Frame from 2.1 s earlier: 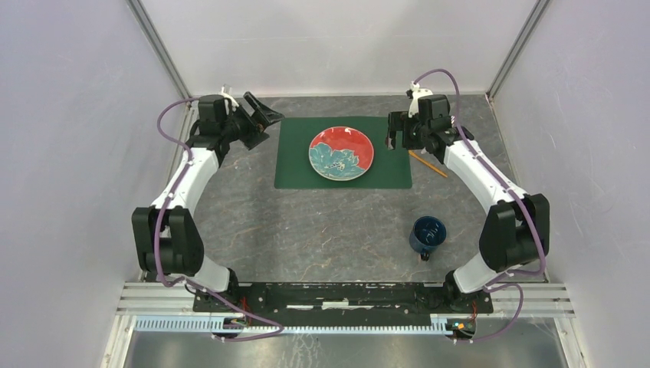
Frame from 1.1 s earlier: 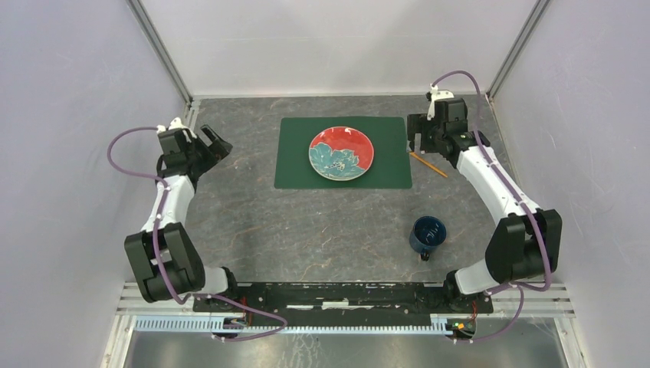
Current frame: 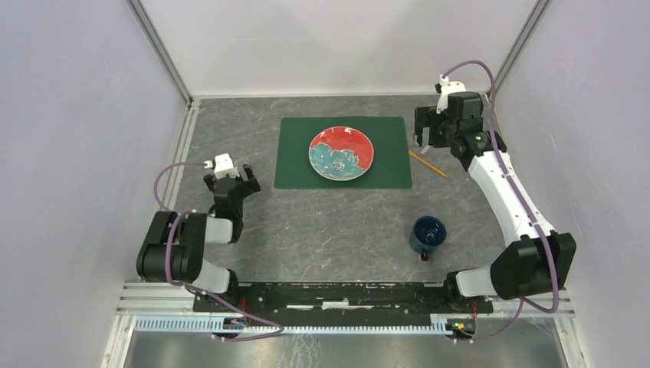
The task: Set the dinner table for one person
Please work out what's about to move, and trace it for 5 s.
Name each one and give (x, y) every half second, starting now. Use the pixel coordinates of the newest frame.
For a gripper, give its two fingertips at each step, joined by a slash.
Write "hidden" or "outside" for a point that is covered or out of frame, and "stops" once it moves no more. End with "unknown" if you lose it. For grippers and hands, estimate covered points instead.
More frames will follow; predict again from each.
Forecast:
robot's right gripper: (416, 135)/(445, 133) (414, 147)/(443, 144) (413, 143)/(442, 141) (430, 145)/(461, 146) (428, 141)/(458, 145) (427, 139)/(457, 142) (422, 139)/(453, 141) (416, 146)/(445, 145) (407, 152)/(435, 150) (406, 152)/(434, 150) (406, 160)/(433, 161)

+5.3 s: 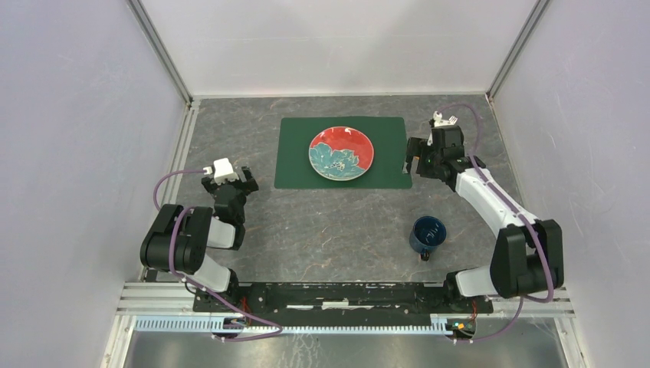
robot's right gripper: (405, 167)/(431, 171) (416, 142)/(444, 149) (431, 156)/(459, 167) (426, 163)/(453, 175) (417, 149)/(444, 161) (417, 161)/(444, 171) (405, 145)/(434, 154) (414, 166)/(444, 176) (406, 160)/(435, 167) (406, 158)/(436, 163) (374, 148)/(404, 147)

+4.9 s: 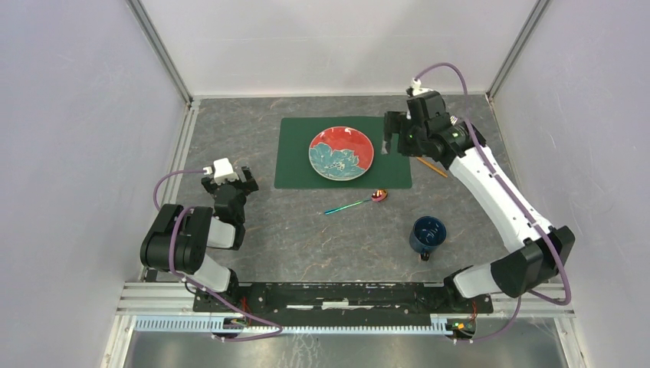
robot's left gripper: (221, 176)/(246, 169) (221, 176)/(246, 169) (221, 176)/(246, 169) (221, 176)/(246, 169) (221, 176)/(246, 169) (221, 176)/(246, 169) (221, 176)/(246, 169) (221, 176)/(246, 169) (219, 166)/(244, 159) (218, 161)/(243, 151) (228, 160)/(252, 150)
robot's right gripper: (383, 147)/(413, 149) (362, 166)/(390, 162) (350, 183)/(378, 176) (334, 194)/(361, 185) (343, 196)/(370, 189) (344, 197)/(371, 190) (346, 195)/(373, 189) (354, 189)/(381, 183) (361, 180)/(389, 174) (358, 181)/(386, 175) (355, 182)/(383, 177)

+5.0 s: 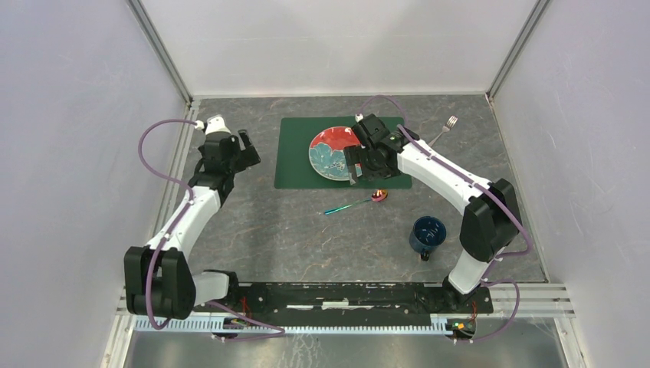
robot's left gripper: (228, 160)/(253, 151) (249, 152)/(267, 142) (265, 153)/(283, 143) (265, 156)/(281, 147) (267, 152)/(281, 145) (270, 144)/(283, 137) (272, 143)/(282, 138) (273, 143)/(281, 138) (271, 149)/(279, 145) stops
robot's right gripper: (355, 183)/(383, 177) (370, 194)/(397, 185) (371, 204)/(396, 200) (374, 190)/(395, 191) (383, 182)/(401, 183) (381, 180)/(396, 181) (388, 162)/(402, 163) (396, 161)/(409, 162) (411, 154)/(425, 156) (426, 153)/(439, 157) (424, 150)/(445, 155)

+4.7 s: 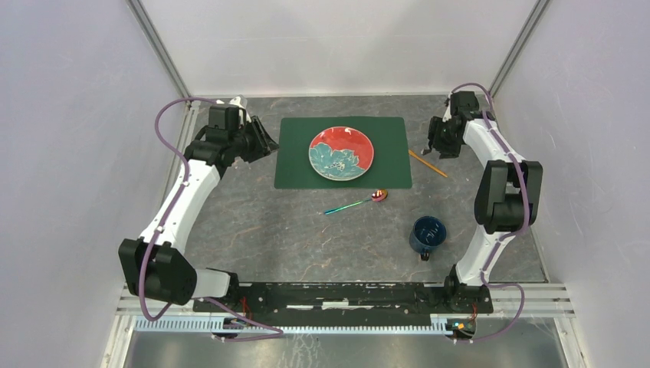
robot's left gripper: (270, 151)/(278, 147) (272, 151)/(279, 147) (273, 148)/(279, 144) (274, 141)/(280, 138) (267, 140)/(272, 137) (263, 138)/(266, 136) (265, 137)/(267, 136) (264, 137)/(265, 136) (263, 144)/(264, 144) stops
robot's right gripper: (425, 152)/(439, 156) (426, 155)/(447, 160) (424, 159)/(448, 166) (423, 171)/(445, 177) (424, 168)/(446, 174) (427, 164)/(449, 170) (431, 167)/(449, 173) (431, 167)/(447, 172) (433, 142)/(449, 148) (435, 136)/(447, 143) (428, 129)/(437, 134)

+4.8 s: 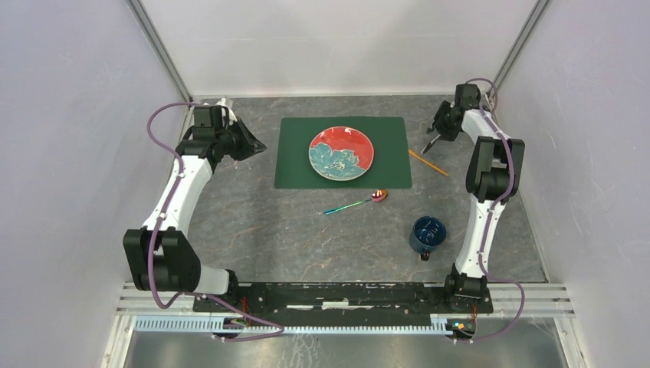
silver fork: (439, 135) (436, 135) (445, 138) (448, 140) (448, 141) (447, 140) (445, 138) (444, 136) (444, 136) (441, 150) (439, 157)
robot's left gripper: (264, 147)/(264, 147) (263, 146)/(264, 145) (263, 141)/(264, 141) (264, 140)/(265, 139) (285, 133)/(286, 133) stops
robot's right gripper: (429, 131)/(439, 137) (428, 128)/(437, 133) (435, 132)/(445, 137) (442, 129)/(451, 134) (450, 139)/(459, 143) (449, 144)/(458, 148) (444, 138)/(453, 143) (441, 134)/(449, 139) (443, 135)/(446, 137) (438, 155)/(440, 155) (437, 159)/(438, 160)

